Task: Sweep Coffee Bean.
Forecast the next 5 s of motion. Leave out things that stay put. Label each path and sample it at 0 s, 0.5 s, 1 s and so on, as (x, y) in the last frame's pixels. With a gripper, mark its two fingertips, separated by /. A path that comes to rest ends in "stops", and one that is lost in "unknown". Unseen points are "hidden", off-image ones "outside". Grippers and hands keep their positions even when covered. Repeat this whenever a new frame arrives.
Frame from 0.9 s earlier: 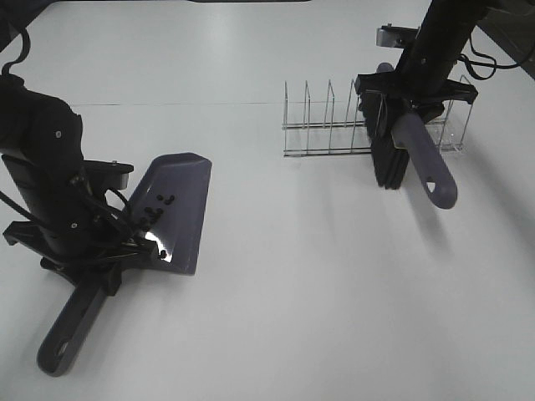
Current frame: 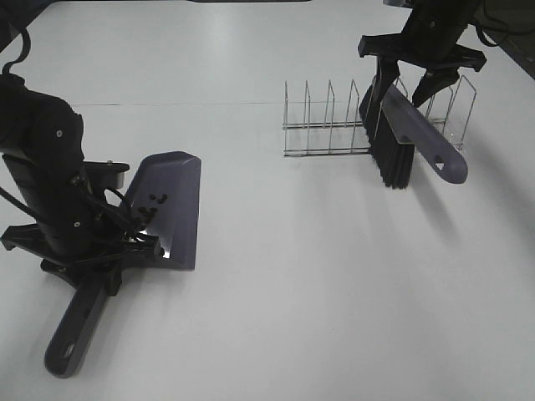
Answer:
gray dustpan with coffee beans: (140, 243) (151, 227) (155, 222) stops
left gripper: (81, 291)/(113, 295) (96, 273)/(129, 277) (97, 264)/(147, 267) (74, 229)/(135, 229) (25, 160)/(57, 158) (0, 122)/(1, 119) outside outside outside outside outside
right gripper: (378, 101)/(415, 107) (377, 79)/(419, 84) (383, 51)/(426, 57) (399, 33)/(445, 40) (454, 60)/(497, 67) (497, 90)/(533, 97) outside outside outside outside outside

